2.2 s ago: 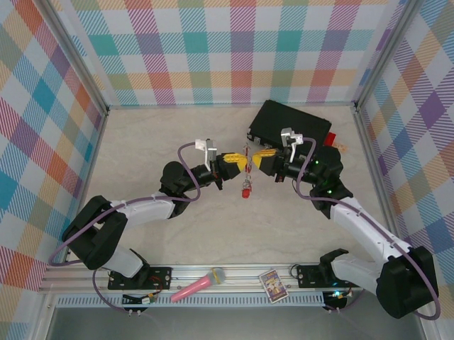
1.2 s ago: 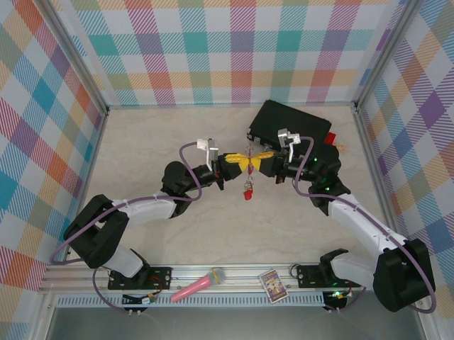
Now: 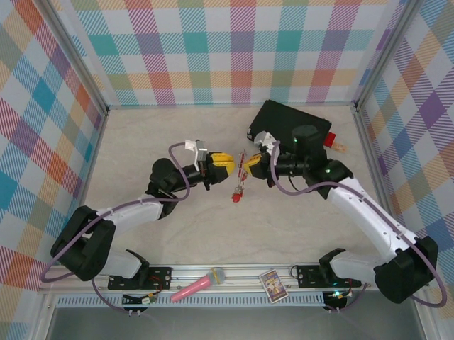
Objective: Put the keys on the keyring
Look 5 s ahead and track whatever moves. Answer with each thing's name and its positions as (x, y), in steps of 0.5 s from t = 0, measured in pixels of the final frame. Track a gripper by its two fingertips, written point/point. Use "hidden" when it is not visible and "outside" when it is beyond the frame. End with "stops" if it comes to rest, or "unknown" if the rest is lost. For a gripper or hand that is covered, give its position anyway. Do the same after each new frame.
metal keyring with red-tagged keys: (240, 176) (245, 190) (243, 190) (242, 189) (241, 187) (241, 187) (241, 187) (242, 186) (241, 177) (243, 166) (245, 164)
robot's left gripper: (232, 158)/(234, 163) (232, 171)/(234, 177) (236, 175)/(237, 181) (238, 176)/(239, 182) (238, 174)/(239, 180) (239, 177)/(240, 182) (241, 181)/(241, 181) (241, 179)/(241, 179) (240, 166)/(240, 166) (241, 150)/(241, 150) (241, 148)/(241, 148)
robot's right gripper: (245, 166)/(245, 166) (245, 181)/(245, 181) (244, 183)/(244, 183) (244, 183)/(244, 183) (243, 180)/(243, 180) (242, 181)/(242, 181) (243, 181)/(243, 181) (243, 181)/(245, 174) (248, 174)/(252, 166) (248, 163)/(252, 156) (249, 156)/(251, 154)

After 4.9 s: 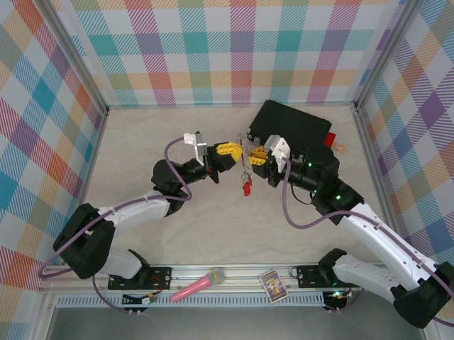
metal keyring with red-tagged keys: (245, 164) (245, 164) (245, 164) (248, 162) (248, 158) (248, 157) (250, 159) (252, 161) (251, 169) (247, 175) (242, 178)
robot's left gripper: (241, 148)/(241, 148) (242, 148)/(242, 149) (246, 151)/(246, 151) (246, 149)/(246, 149) (246, 147)/(246, 147) (247, 145)/(247, 145) (247, 144)/(247, 144) (234, 142)/(236, 148) (232, 155)/(233, 162) (235, 162)/(237, 170) (238, 167)/(239, 175)
robot's right gripper: (249, 158)/(252, 154) (247, 158)/(247, 158) (244, 165)/(248, 158) (261, 157)/(266, 150) (252, 151)/(254, 147) (252, 150)/(252, 148) (251, 148)/(251, 148) (253, 149)/(253, 149) (255, 163)/(255, 162) (246, 171)/(246, 171) (242, 174)/(242, 174)

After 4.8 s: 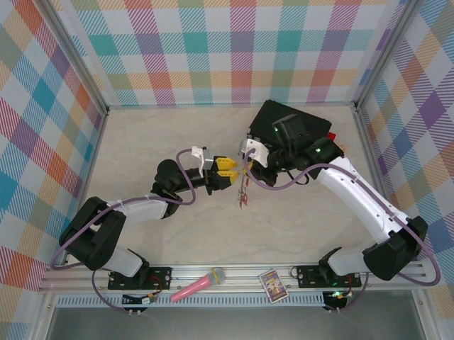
metal keyring with red-tagged keys: (243, 177) (241, 179) (240, 179) (240, 180) (243, 183) (246, 173) (246, 165) (247, 159) (248, 157) (250, 159) (248, 161)
robot's left gripper: (237, 165)/(238, 173) (239, 170)/(240, 176) (240, 173)/(240, 176) (240, 175)/(241, 176) (240, 172)/(240, 172) (244, 162)/(244, 162) (245, 151)/(245, 151) (246, 149)/(246, 149) stops
robot's right gripper: (244, 173)/(244, 172) (242, 175)/(242, 175) (242, 175)/(242, 175) (242, 176)/(242, 176) (244, 174)/(246, 167) (248, 169)/(252, 162) (250, 162)/(254, 155) (250, 160)/(255, 153) (250, 157)/(256, 150) (253, 153)/(254, 152) (253, 156)/(253, 156)

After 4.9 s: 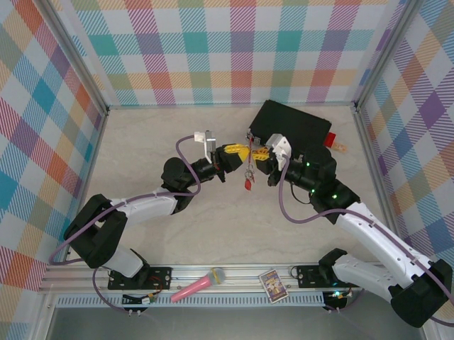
metal keyring with red-tagged keys: (250, 161) (242, 163) (246, 159) (246, 158) (244, 158) (244, 158) (245, 159) (246, 161) (252, 163) (249, 166) (247, 172)
robot's left gripper: (248, 149)/(248, 149) (248, 149)/(248, 149) (246, 146)/(246, 146) (246, 147)/(246, 147) (244, 146)/(244, 146) (244, 146)/(244, 146) (244, 146)/(244, 146) (244, 144)/(245, 149) (236, 142)/(237, 145) (237, 153)/(238, 157) (240, 159)/(240, 163)
robot's right gripper: (254, 154)/(254, 154) (249, 159)/(249, 159) (252, 166)/(259, 157) (252, 154)/(257, 147) (249, 146)/(252, 142) (246, 146)/(248, 145) (247, 146)/(247, 146) (248, 148)/(248, 148) (251, 153)/(251, 152) (249, 157)/(249, 157) (246, 163)/(246, 163)

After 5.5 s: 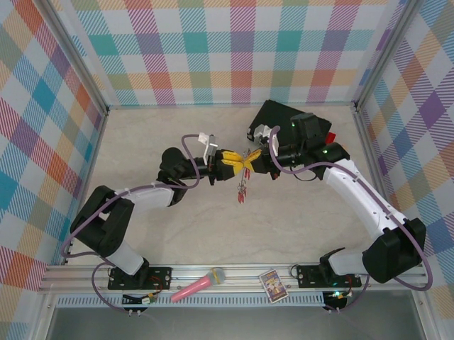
metal keyring with red-tagged keys: (245, 176) (245, 175) (245, 174) (240, 168) (247, 170) (246, 167) (245, 164) (243, 165) (242, 165) (242, 164) (243, 161)
robot's left gripper: (242, 159)/(242, 164) (243, 160)/(243, 162) (242, 161)/(242, 161) (239, 155)/(239, 155) (244, 155)/(244, 155) (244, 154)/(244, 154) (243, 153)/(243, 153) (243, 151)/(243, 151) stops
robot's right gripper: (245, 164)/(245, 164) (246, 163)/(246, 163) (245, 163)/(246, 162) (252, 159)/(255, 153) (253, 153)/(256, 148) (251, 155)/(253, 153) (251, 157)/(251, 157) (253, 162)/(257, 156) (244, 172)/(249, 163) (246, 161)/(247, 160) (242, 165)/(243, 164)

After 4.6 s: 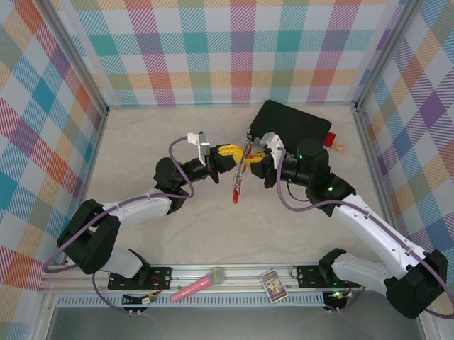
metal keyring with red-tagged keys: (243, 164) (243, 162) (242, 165) (242, 162) (242, 163) (242, 162) (241, 162) (244, 163) (246, 167) (244, 174) (241, 182)
robot's left gripper: (242, 150)/(242, 150) (242, 150)/(242, 150) (242, 150)/(242, 150) (241, 148)/(241, 148) (240, 148)/(240, 148) (241, 148)/(241, 148) (240, 148)/(240, 148) (239, 145)/(240, 149) (237, 149)/(238, 153) (239, 162)/(240, 166) (240, 167)/(241, 174)
robot's right gripper: (246, 161)/(246, 161) (242, 165)/(242, 165) (243, 167)/(247, 161) (250, 164)/(254, 158) (245, 154)/(248, 149) (244, 149)/(245, 146) (243, 151)/(243, 149) (247, 150)/(247, 150) (249, 155)/(249, 155) (244, 169)/(244, 169) (242, 172)/(242, 172)

